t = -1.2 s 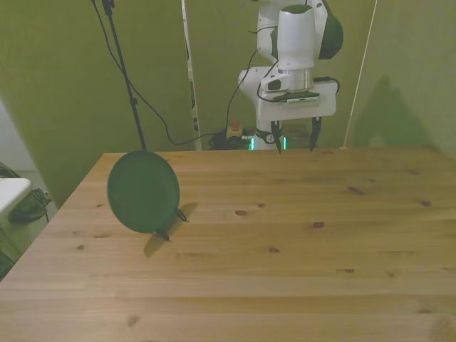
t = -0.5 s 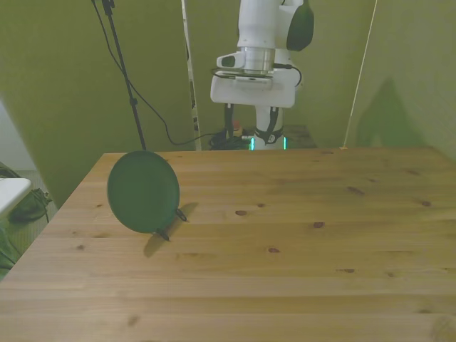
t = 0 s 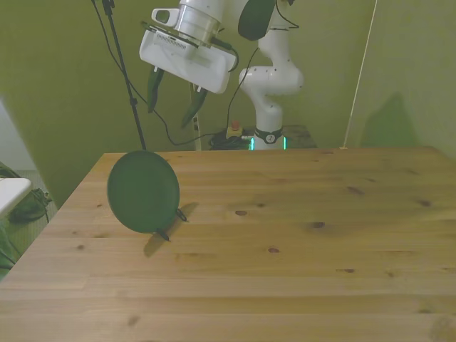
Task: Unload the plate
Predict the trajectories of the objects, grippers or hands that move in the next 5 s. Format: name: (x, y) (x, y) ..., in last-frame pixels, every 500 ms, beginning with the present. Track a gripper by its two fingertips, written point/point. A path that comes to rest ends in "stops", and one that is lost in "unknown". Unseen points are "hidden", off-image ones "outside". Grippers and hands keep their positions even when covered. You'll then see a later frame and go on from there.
green plate: (143, 192) (143, 192) (143, 192) (143, 192) (143, 192) (144, 192) (150, 191) (162, 187) (200, 186) (263, 213) (276, 243)
black wire plate stand: (151, 210) (151, 210) (151, 210) (151, 210) (151, 210) (151, 210) (159, 210) (173, 209) stops
gripper: (154, 110)/(184, 125) (150, 118)/(180, 133) (121, 134)/(146, 150) (122, 152)/(147, 169) (126, 156)/(151, 173) (130, 158)/(149, 171) (135, 159)/(144, 165) (142, 157)/(142, 157) (162, 143)/(162, 143) (235, 196)/(235, 196) (232, 238)/(232, 238)

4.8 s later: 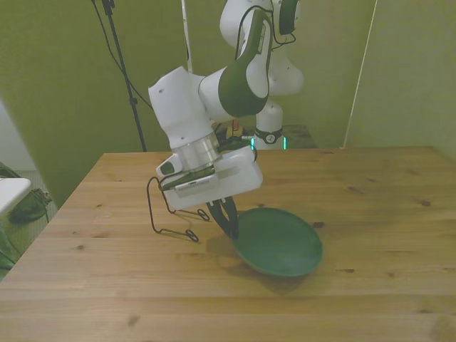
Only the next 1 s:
gripper: (237, 233)/(237, 233) (233, 237)/(233, 237) (227, 231)/(237, 229)

